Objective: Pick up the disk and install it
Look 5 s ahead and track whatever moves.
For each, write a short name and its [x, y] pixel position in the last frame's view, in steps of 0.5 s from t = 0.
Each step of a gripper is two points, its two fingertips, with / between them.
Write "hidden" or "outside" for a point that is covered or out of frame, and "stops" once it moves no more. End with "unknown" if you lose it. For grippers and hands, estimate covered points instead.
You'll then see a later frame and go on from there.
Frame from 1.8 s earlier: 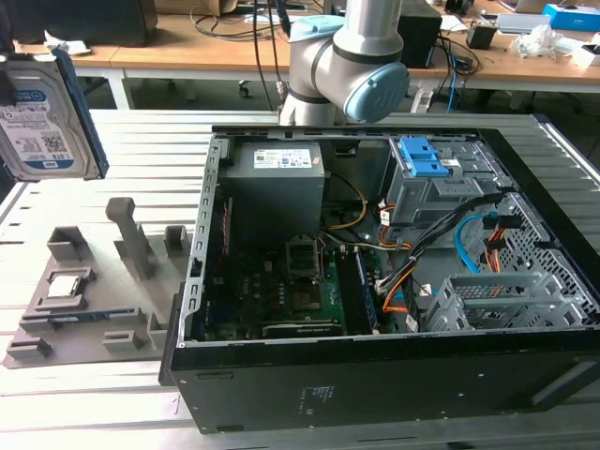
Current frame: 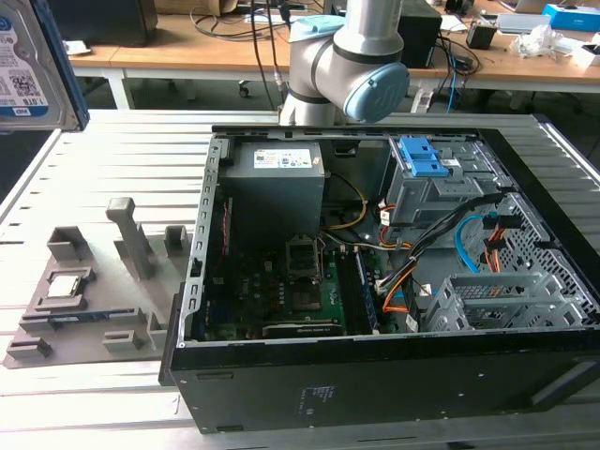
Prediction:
hard disk in blue caddy: [14, 63] [12, 55] [13, 54] [18, 54] [30, 53] [47, 53] [64, 53] [80, 53] [98, 53] [114, 53] [127, 53]
gripper: outside outside outside outside outside [20, 49]/[10, 61] [34, 48]/[26, 60] [53, 47]/[45, 59] [73, 46]/[66, 58] [91, 45]/[85, 57] [109, 44]/[104, 56]

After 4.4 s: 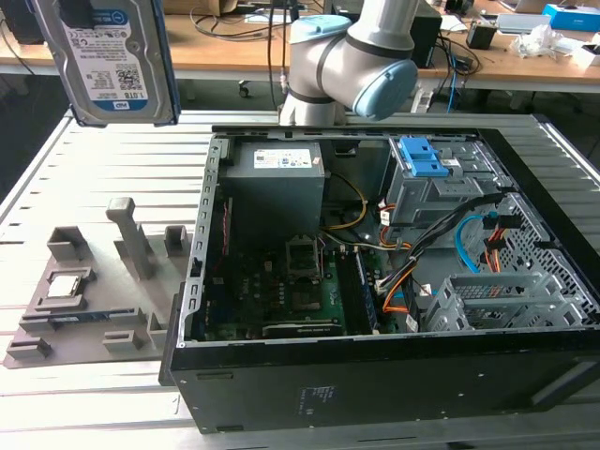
hard disk in blue caddy: [112, 53] [125, 53] [138, 53] [155, 53] [171, 53] [186, 53] [200, 53] [212, 53] [225, 53] [237, 53] [254, 54]
gripper: [88, 46]/[82, 57] [106, 45]/[101, 56] [120, 44]/[116, 55] [137, 43]/[134, 54] [153, 42]/[150, 53] [167, 42]/[165, 53] [180, 41]/[178, 52] [196, 40]/[195, 51] [207, 40]/[207, 50] [221, 39]/[221, 50] [237, 38]/[238, 49]

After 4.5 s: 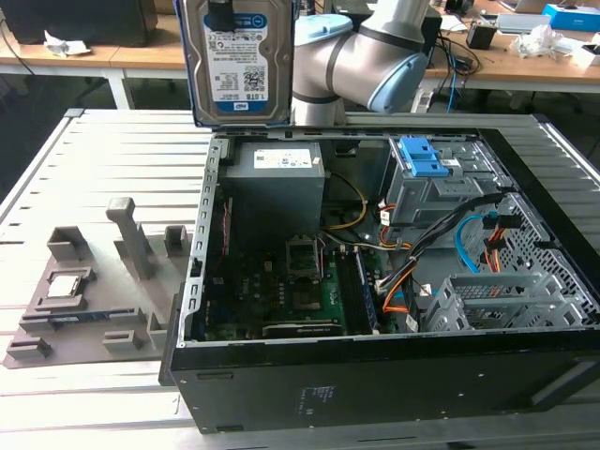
hard disk in blue caddy: [237, 53] [254, 54] [272, 54] [289, 54] [306, 54] [323, 55] [346, 56] [363, 57] [371, 58] [376, 58] [378, 58]
gripper: [221, 39]/[221, 50] [237, 38]/[238, 49] [249, 38]/[251, 48] [267, 37]/[270, 48] [287, 36]/[291, 47] [304, 35]/[309, 46] [325, 34]/[331, 45] [346, 34]/[353, 44] [355, 34]/[362, 44] [360, 34]/[367, 44] [360, 34]/[367, 44]

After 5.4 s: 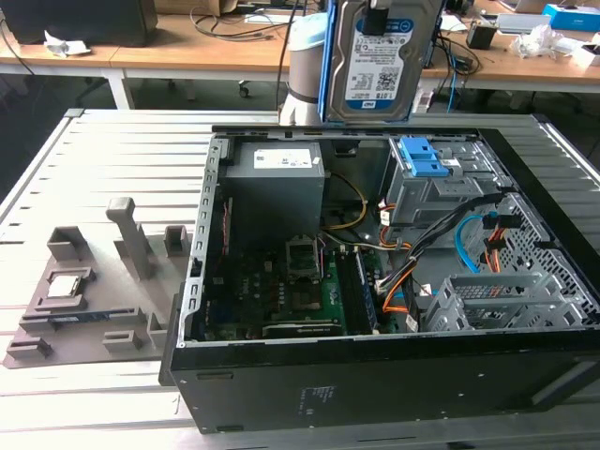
hard disk in blue caddy: [376, 54] [375, 53] [375, 53] [377, 56] [378, 58] [379, 60] [380, 63] [381, 65] [382, 67] [384, 70] [384, 72]
gripper: [358, 31]/[365, 42] [357, 28]/[364, 40] [358, 29]/[364, 40] [359, 31]/[366, 43] [360, 34]/[367, 46] [361, 37]/[368, 49] [362, 39]/[370, 51] [363, 41]/[370, 53] [364, 43]/[371, 55] [365, 45]/[372, 58] [366, 48]/[373, 61]

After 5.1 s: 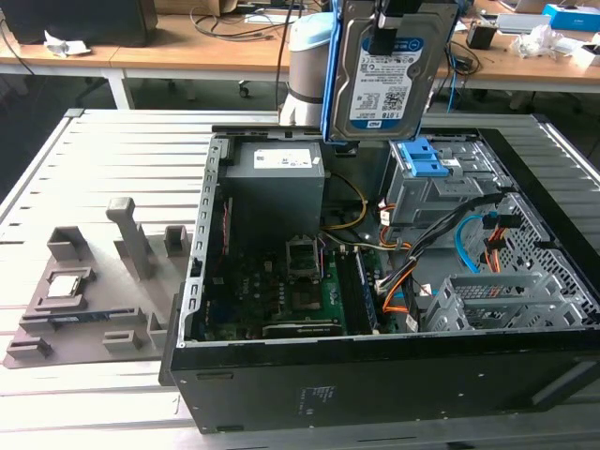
hard disk in blue caddy: [384, 72] [386, 75] [388, 78] [389, 82] [391, 86] [393, 90] [395, 96] [399, 104] [403, 113] [407, 122] [412, 131]
gripper: [366, 48]/[373, 62] [367, 51]/[375, 64] [368, 54]/[376, 68] [370, 58]/[378, 72] [371, 61]/[379, 76] [373, 66]/[381, 81] [376, 72]/[384, 88] [378, 78]/[387, 93] [383, 89]/[392, 106] [386, 97]/[396, 114] [391, 107]/[401, 126]

